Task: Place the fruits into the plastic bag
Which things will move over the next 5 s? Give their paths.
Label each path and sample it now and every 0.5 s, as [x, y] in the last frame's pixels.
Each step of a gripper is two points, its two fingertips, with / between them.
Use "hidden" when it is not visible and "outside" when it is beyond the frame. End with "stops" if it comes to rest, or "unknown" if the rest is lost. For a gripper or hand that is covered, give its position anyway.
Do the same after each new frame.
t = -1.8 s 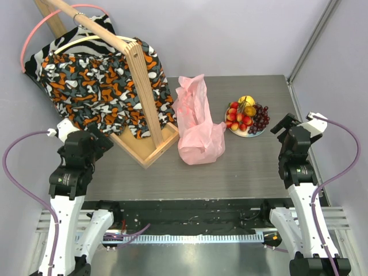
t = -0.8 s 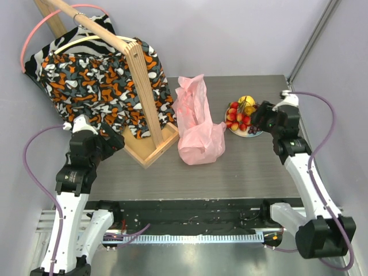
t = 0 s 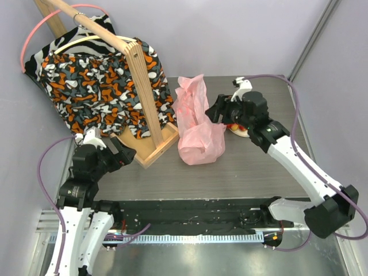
pink plastic bag: [198, 125] [199, 125] [202, 129] [211, 138] [220, 147] [221, 147] [225, 142] [224, 139] [220, 142] [226, 142] [227, 138]
robot's left gripper: [119, 157]/[135, 150] [134, 159]/[151, 155] [144, 151]/[161, 147] [175, 140]/[194, 143] [188, 120]/[210, 124] [194, 113]/[206, 116] [193, 120]/[193, 120] [196, 113]/[196, 113] [196, 120]/[196, 120] [185, 128]/[185, 128] [184, 128]/[184, 128]
robot's right gripper: [207, 111]/[220, 110] [199, 120]/[211, 119] [205, 124]/[205, 124] [220, 133]/[220, 133] [226, 141]/[227, 141] [227, 142]/[227, 142] [240, 129]/[242, 129] [226, 109]/[238, 108] [206, 133]/[214, 132] [229, 131]/[245, 132] [232, 134]/[248, 135]

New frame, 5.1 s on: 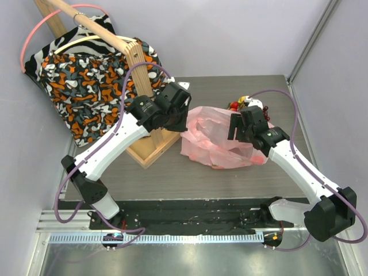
pink plastic bag: [225, 138] [222, 141] [211, 152] [208, 150] [209, 139] [209, 136] [210, 137] [211, 137] [212, 137] [206, 146] [204, 150]
robot's left gripper: [185, 128]/[185, 128] [191, 129]/[191, 129] [190, 129]/[190, 129] [188, 130]/[188, 130] [182, 137]/[182, 137] [182, 135]/[182, 135] [179, 133]/[179, 133] [174, 136]/[174, 136] [171, 135]/[171, 135] [167, 136]/[167, 136] [166, 134]/[166, 134]
robot's right gripper: [230, 134]/[246, 135] [211, 135]/[221, 135] [197, 154]/[210, 151] [192, 161]/[209, 156] [196, 141]/[213, 138] [194, 142]/[212, 138] [196, 137]/[213, 133] [199, 123]/[217, 118] [210, 107]/[229, 104] [231, 93]/[250, 96] [240, 101]/[259, 104]

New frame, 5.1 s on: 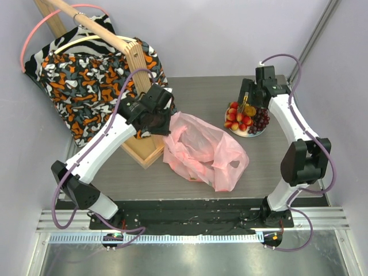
robot's left gripper: [167, 134]/[167, 134] [172, 131]/[172, 131] [175, 130]/[175, 130] [176, 130]/[176, 130] [176, 131]/[176, 131] stops
robot's right gripper: [240, 103]/[259, 106] [247, 103]/[263, 108] [247, 110]/[261, 116] [246, 111]/[259, 119] [246, 108]/[258, 116] [247, 105]/[257, 113] [246, 107]/[256, 115] [246, 108]/[256, 117] stops

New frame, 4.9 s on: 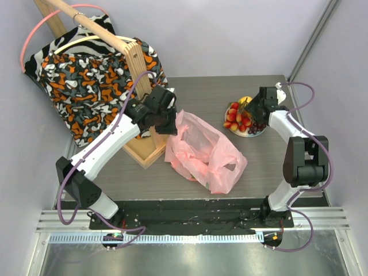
pink plastic bag: [204, 152] [204, 153] [204, 153] [204, 153] [204, 153] [206, 153] [209, 153] [211, 153] [214, 156] stops
round orange-brown fruit: [249, 112] [251, 114] [253, 114] [255, 112] [229, 107] [217, 114] [217, 128] [217, 141] [218, 150] [218, 157] [217, 161]
robot's right gripper: [247, 109]/[255, 117] [248, 115]/[256, 122] [252, 118]/[261, 125] [257, 114]/[267, 122] [231, 101]/[241, 104] [196, 124]/[205, 122] [198, 139]/[209, 136] [212, 144]/[224, 141] [215, 157]/[226, 154] [213, 160]/[224, 157] [208, 160]/[224, 156]

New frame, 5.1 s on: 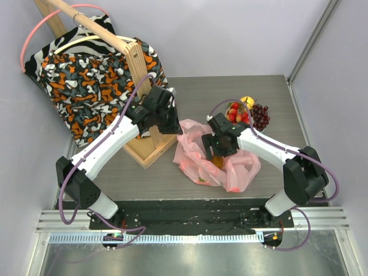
robot's right gripper: [208, 159]/[224, 156] [204, 151]/[219, 148] [196, 145]/[209, 141] [206, 123]/[219, 122] [236, 105]/[249, 108] [261, 107]/[274, 114] [264, 116]/[277, 122] [259, 123]/[272, 129] [258, 120]/[272, 125] [255, 120]/[268, 125] [256, 121]/[266, 125]

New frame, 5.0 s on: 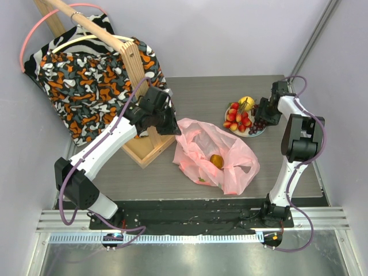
bunch of dark red grapes: [259, 118] [260, 118] [264, 116] [269, 115] [273, 106] [268, 90] [234, 90] [214, 118] [207, 134] [207, 146] [209, 147]
robot's right gripper: [256, 121]/[267, 125] [259, 123]/[266, 125] [264, 120]/[271, 123] [270, 121]/[277, 123] [273, 116]/[281, 118] [273, 94]/[280, 97] [233, 94]/[239, 94] [215, 123]/[221, 122] [207, 141]/[213, 138] [212, 148]/[219, 144] [216, 149]/[222, 145]

